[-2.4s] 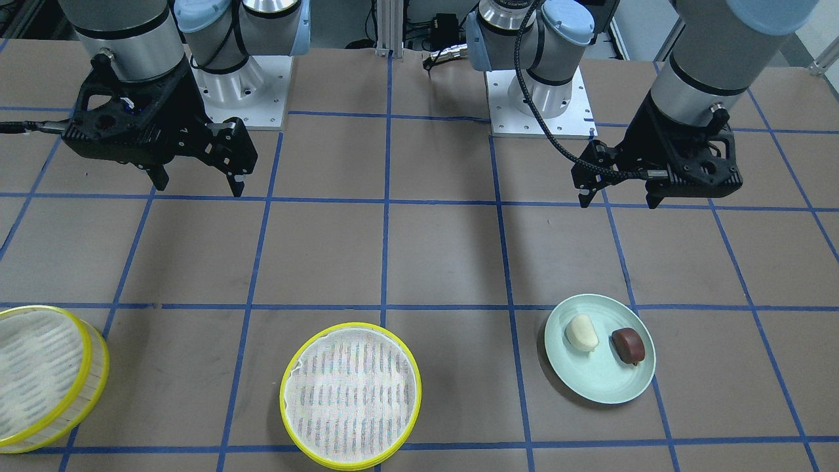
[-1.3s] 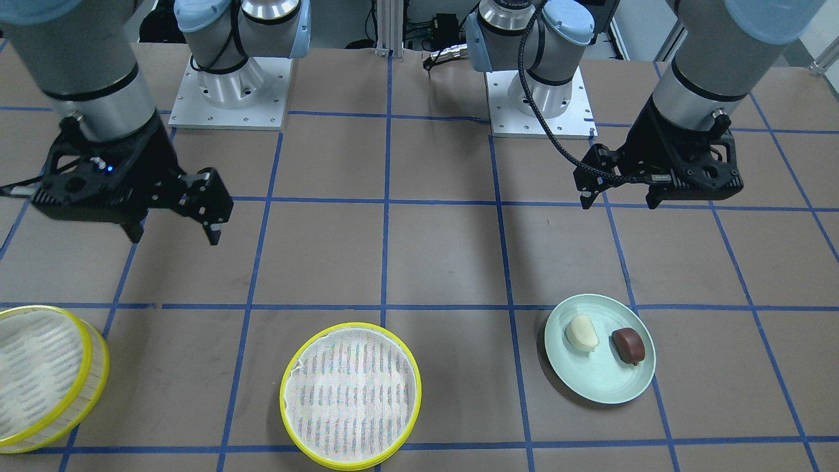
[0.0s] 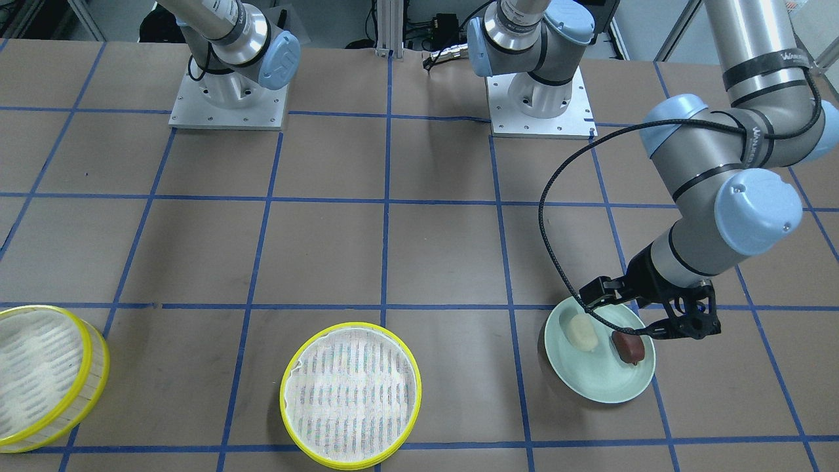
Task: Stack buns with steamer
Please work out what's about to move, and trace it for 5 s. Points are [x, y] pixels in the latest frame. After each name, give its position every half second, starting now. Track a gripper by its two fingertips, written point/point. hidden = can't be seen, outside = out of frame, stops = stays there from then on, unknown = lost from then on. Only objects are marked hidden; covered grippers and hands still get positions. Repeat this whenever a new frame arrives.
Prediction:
white bun: [582, 333] [582, 333] [582, 333] [547, 353] [501, 379] [459, 400] [428, 403] [397, 406] [379, 408] hidden hidden
yellow-rimmed steamer tray: [28, 378] [28, 378] [28, 378] [27, 370] [26, 360] [30, 352] [55, 348] [80, 344] [132, 346] [224, 355] [316, 364]
robot's left gripper: [624, 314]/[578, 318] [592, 342]/[551, 346] [580, 352]/[553, 354] [595, 377]/[587, 379] [559, 409]/[555, 411] [440, 413]/[435, 415] [373, 400]/[369, 402] [382, 396]/[354, 407] [407, 387]/[362, 405] [530, 354]/[483, 371] [644, 337]/[594, 345]
robot's right gripper: outside outside outside outside outside outside outside outside outside [155, 335]/[148, 334] [256, 355]/[250, 355]

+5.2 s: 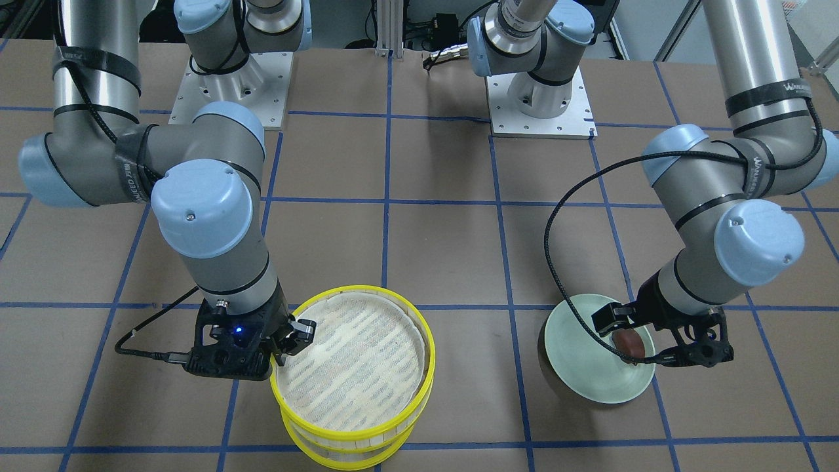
brown bun: [628, 345] [628, 345] [628, 345] [627, 347] [626, 349] [629, 352] [643, 359] [649, 342] [653, 318] [657, 295] [660, 288]
yellow-rimmed steamer tray: [354, 367] [349, 377] [344, 385] [343, 388] [342, 390] [340, 392] [337, 390] stops
robot's left gripper: [640, 337]/[592, 343] [626, 343]/[582, 347] [632, 344]/[588, 348] [634, 352]/[592, 357] [624, 354]/[589, 360] [612, 359]/[600, 361] [628, 366]/[620, 367] [629, 352]/[624, 354] [647, 299]/[642, 301] [641, 289]/[636, 291] [638, 287]/[633, 289]
robot's right gripper: [258, 372]/[251, 372] [248, 384]/[241, 383] [256, 386]/[250, 385] [258, 395]/[252, 394] [252, 396]/[246, 395] [252, 394]/[246, 393] [249, 391]/[243, 390] [244, 387]/[238, 385] stops

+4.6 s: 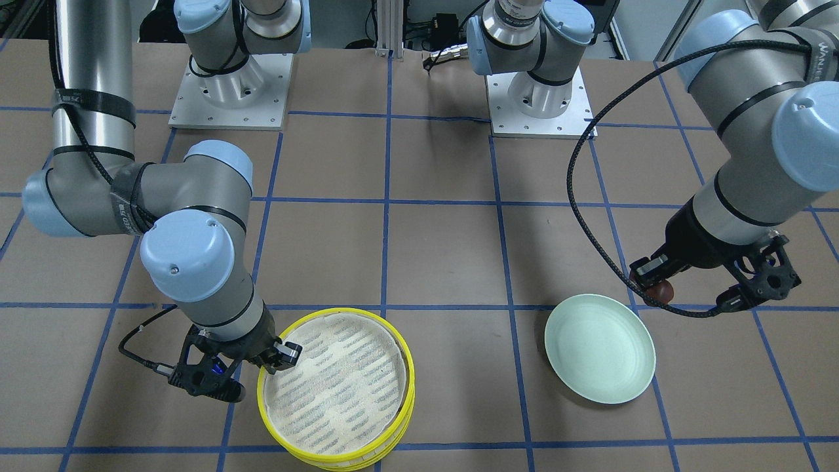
brown bun: [658, 288] [661, 288] [663, 287] [632, 301] [563, 330] [485, 359] [427, 366] [371, 371] [362, 376] stops
robot's left gripper: [640, 288]/[635, 290] [638, 287]/[633, 289] [645, 285]/[640, 287] [642, 287]/[637, 289] [585, 328]/[581, 330] [479, 361]/[476, 364] [394, 384]/[390, 387] [354, 378]/[348, 382] [367, 360]/[334, 382] [437, 353]/[394, 372] [565, 303]/[510, 306]
robot's right gripper: [247, 384]/[241, 382] [251, 385]/[238, 382] [260, 391]/[226, 382] [247, 317]/[199, 307] [219, 155]/[147, 141] [221, 142]/[136, 127] [240, 160]/[155, 157] stops

